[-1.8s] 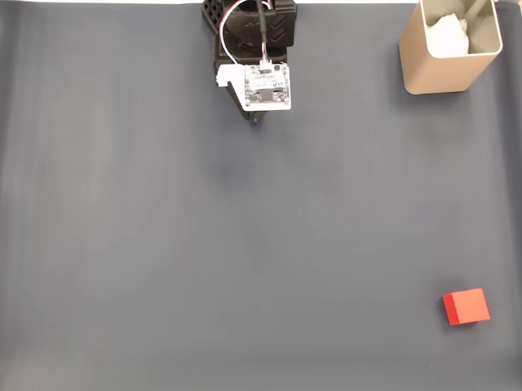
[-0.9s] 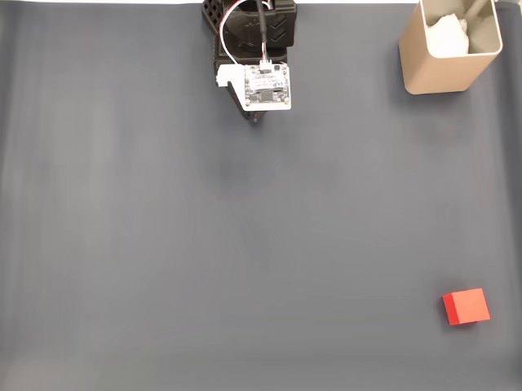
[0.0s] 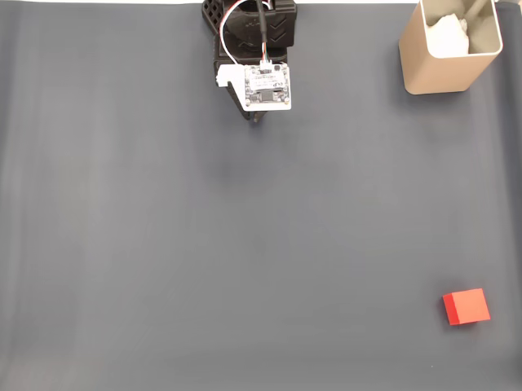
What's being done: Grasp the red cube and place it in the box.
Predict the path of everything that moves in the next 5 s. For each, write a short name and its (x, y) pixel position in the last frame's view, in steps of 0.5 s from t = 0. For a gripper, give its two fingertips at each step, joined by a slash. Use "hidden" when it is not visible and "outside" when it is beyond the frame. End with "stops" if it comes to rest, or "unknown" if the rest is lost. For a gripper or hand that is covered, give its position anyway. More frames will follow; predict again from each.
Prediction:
black robot gripper: (248, 119)/(255, 122) (248, 119)/(255, 122) (249, 130)/(256, 132) (249, 140)/(258, 142) (262, 150)/(272, 151) (278, 160)/(289, 160) (317, 164)/(329, 162) (373, 166)/(384, 162) (406, 184)/(418, 180) (427, 216)/(441, 211) (440, 243)/(460, 235)

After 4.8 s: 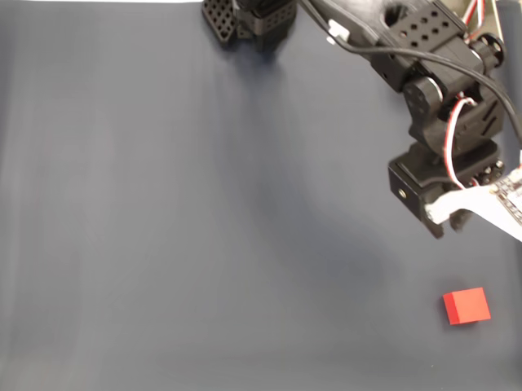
red cube: (467, 306) (467, 306) (467, 306) (467, 306) (467, 306) (467, 306) (467, 306) (471, 304) (476, 299) stops
black robot gripper: (440, 237)/(457, 230) (440, 252)/(464, 243) (440, 267)/(472, 256) (440, 283)/(480, 269) (432, 295)/(486, 278) (439, 305)/(491, 286) (450, 315)/(494, 290) (460, 315)/(495, 287) (467, 312)/(496, 283) (471, 310)/(495, 283) (469, 308)/(488, 285)

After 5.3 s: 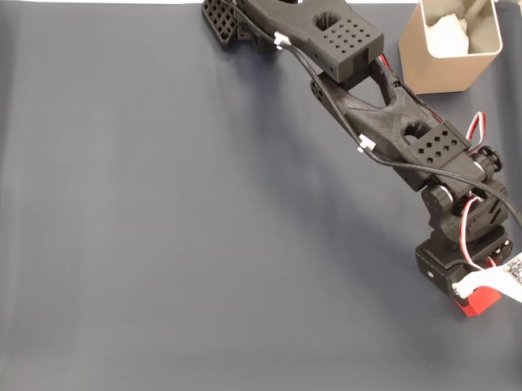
red cube: (477, 296) (476, 281) (481, 242) (480, 176) (475, 118) (472, 70) (468, 21) (474, 15) (479, 10) (484, 4) (453, 31)
black robot gripper: (467, 306)/(485, 285) (467, 292)/(485, 271) (473, 255)/(490, 232) (473, 189)/(489, 166) (470, 130)/(484, 107) (470, 81)/(480, 58) (471, 33)/(476, 8) (477, 26)/(481, 5) (483, 18)/(486, 3) (489, 11)/(491, 0) (491, 8)/(492, 0)

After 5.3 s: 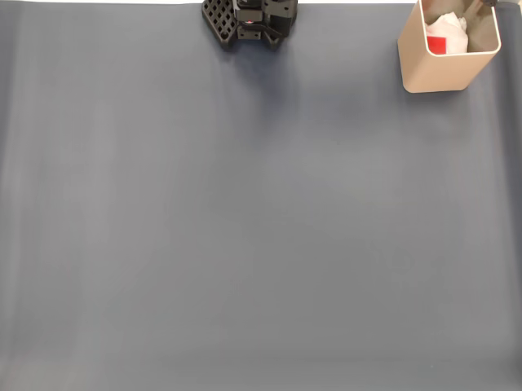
black robot gripper: (492, 6)/(492, 0) (490, 11)/(491, 0) (487, 23)/(490, 8) (462, 70)/(470, 58) (396, 137)/(406, 127) (310, 157)/(321, 153) (255, 161)/(265, 161) (249, 146)/(257, 147) (250, 132)/(258, 135) (251, 121)/(259, 124) (251, 120)/(259, 123)

